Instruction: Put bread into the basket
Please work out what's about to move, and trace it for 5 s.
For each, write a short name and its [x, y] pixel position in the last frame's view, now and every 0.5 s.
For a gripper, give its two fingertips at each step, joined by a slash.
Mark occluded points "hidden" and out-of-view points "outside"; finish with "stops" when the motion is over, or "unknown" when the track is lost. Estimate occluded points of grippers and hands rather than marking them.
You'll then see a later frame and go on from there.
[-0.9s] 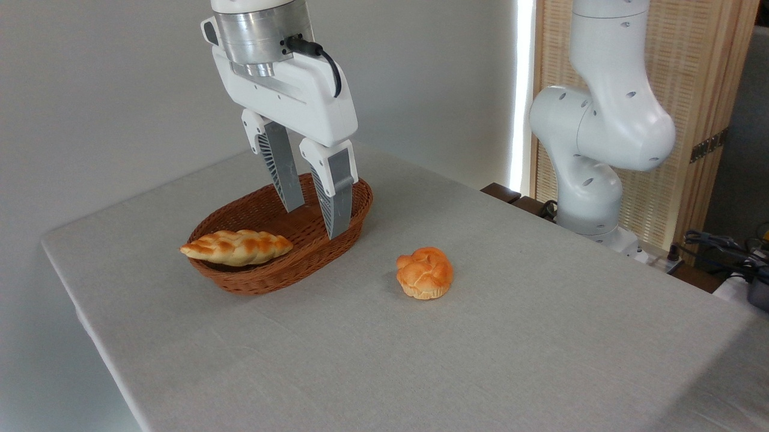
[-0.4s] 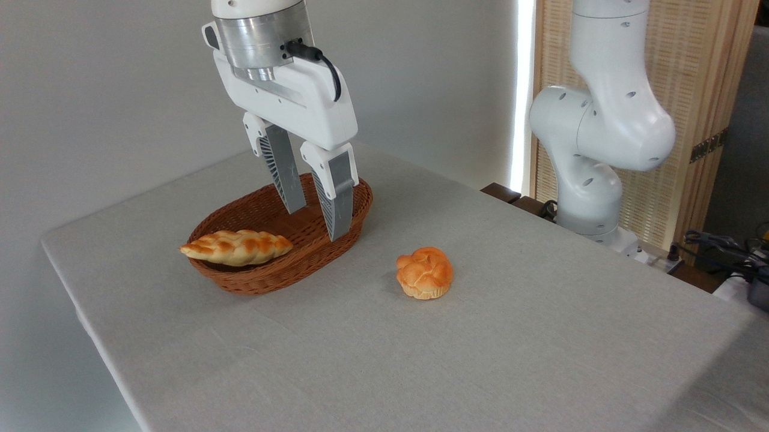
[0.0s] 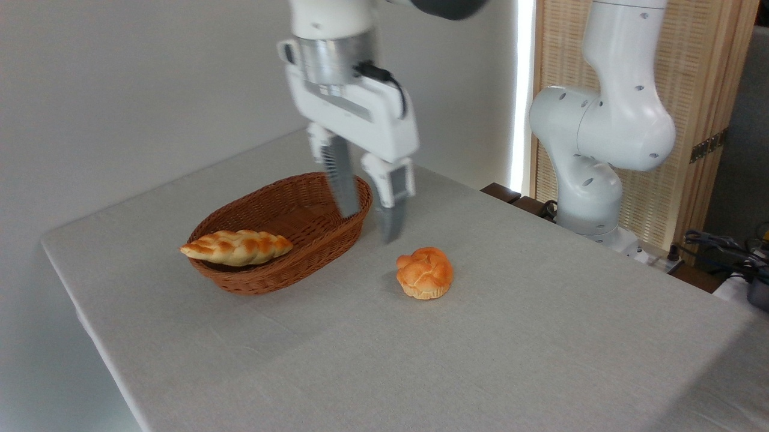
round orange bread roll: [424, 274] [424, 274] [424, 274] [422, 270] [390, 236] [314, 198] [310, 184] [308, 198] [306, 212] [304, 223] [304, 223]
robot gripper: [350, 216]/[392, 241] [408, 239]/[440, 268] [410, 252]/[438, 279] [410, 258]/[432, 278] [382, 227]/[397, 240] [307, 191]/[321, 204] [303, 178]/[317, 191] [292, 190]/[318, 208] [281, 202]/[318, 226] [275, 212]/[320, 239] [283, 208]/[328, 236]

